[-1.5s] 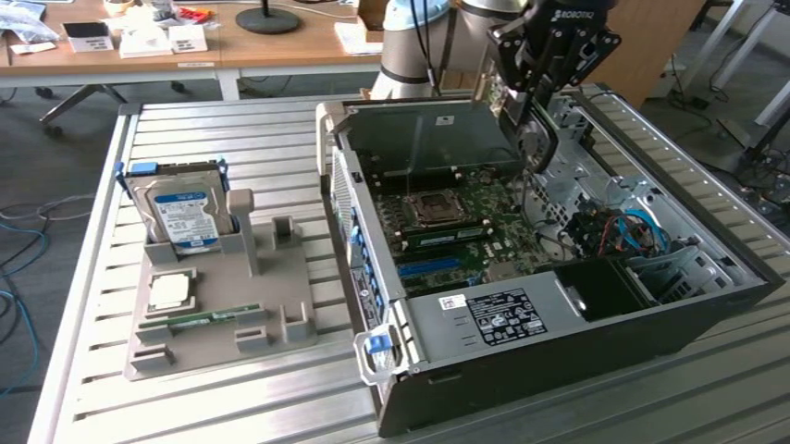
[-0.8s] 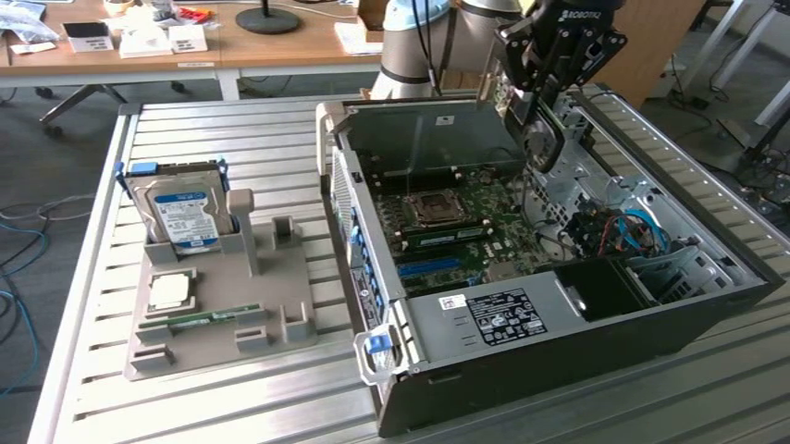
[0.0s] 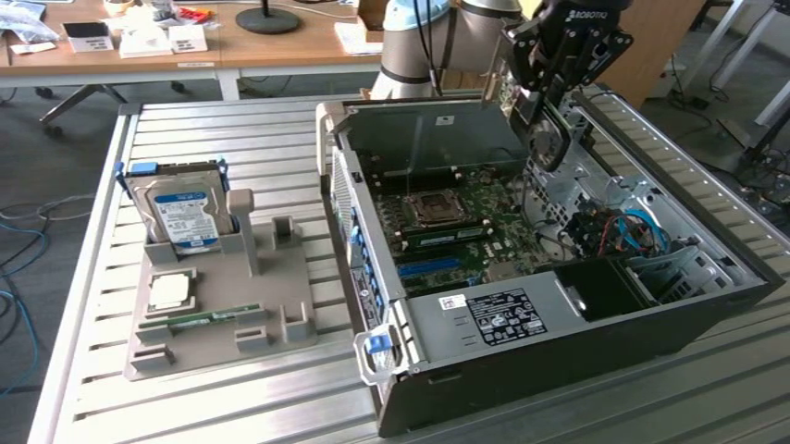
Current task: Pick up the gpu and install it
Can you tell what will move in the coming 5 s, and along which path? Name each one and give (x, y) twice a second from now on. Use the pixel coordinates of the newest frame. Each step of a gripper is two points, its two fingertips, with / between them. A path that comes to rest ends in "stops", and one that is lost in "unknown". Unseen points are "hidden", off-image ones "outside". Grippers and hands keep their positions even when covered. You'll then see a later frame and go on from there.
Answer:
graphics card: (531, 117) (535, 116) (538, 116) (542, 115) (546, 114) (552, 113) (557, 112) (562, 112) (568, 111) (574, 110) (580, 109)
gripper: (545, 109)/(532, 111) (549, 109)/(536, 110) (553, 108)/(540, 110) (558, 108)/(544, 109) (563, 107)/(549, 109) (568, 106)/(555, 108) (574, 106)/(561, 107) (581, 105)/(567, 106) (587, 104)/(573, 106) (593, 104)/(580, 105) (599, 103)/(586, 104)

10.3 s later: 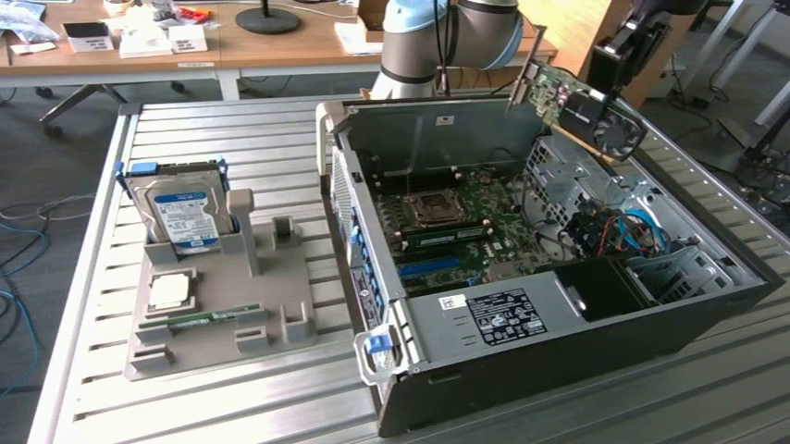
graphics card: (580, 109) (578, 109) (577, 110) (575, 111) (573, 111) (572, 112) (571, 113) (569, 115) stops

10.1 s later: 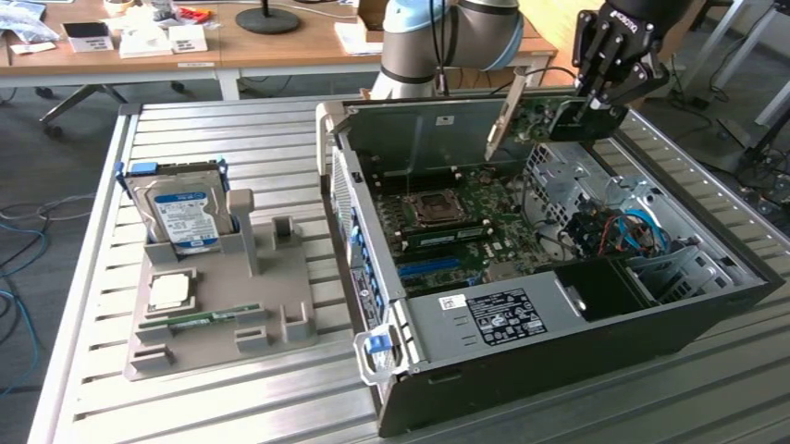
graphics card: (557, 117) (549, 118) (542, 119) (534, 120) (528, 121) (526, 121) (525, 121) (522, 121) (512, 123) (502, 124) (491, 124)
gripper: (581, 102)/(587, 111) (574, 103)/(580, 112) (566, 104)/(573, 113) (558, 105)/(564, 115) (550, 106)/(556, 116) (549, 106)/(555, 116) (549, 106)/(555, 116) (545, 107)/(551, 116) (535, 108)/(541, 118) (525, 109)/(530, 119) (513, 111)/(518, 121)

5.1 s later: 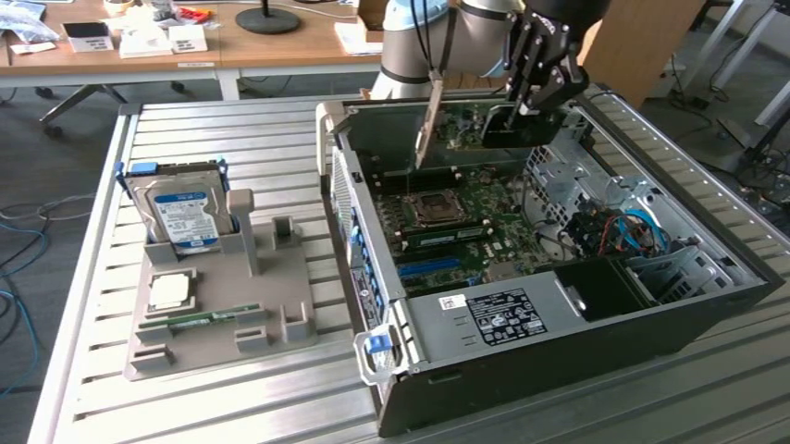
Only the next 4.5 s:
graphics card: (489, 125) (485, 125) (481, 126) (479, 126) (475, 126) (470, 127) (464, 128) stops
gripper: (511, 111)/(517, 121) (503, 112)/(509, 122) (501, 112)/(507, 122) (501, 112)/(507, 122) (498, 112)/(503, 123) (491, 113)/(496, 124) (485, 114)/(490, 125) stops

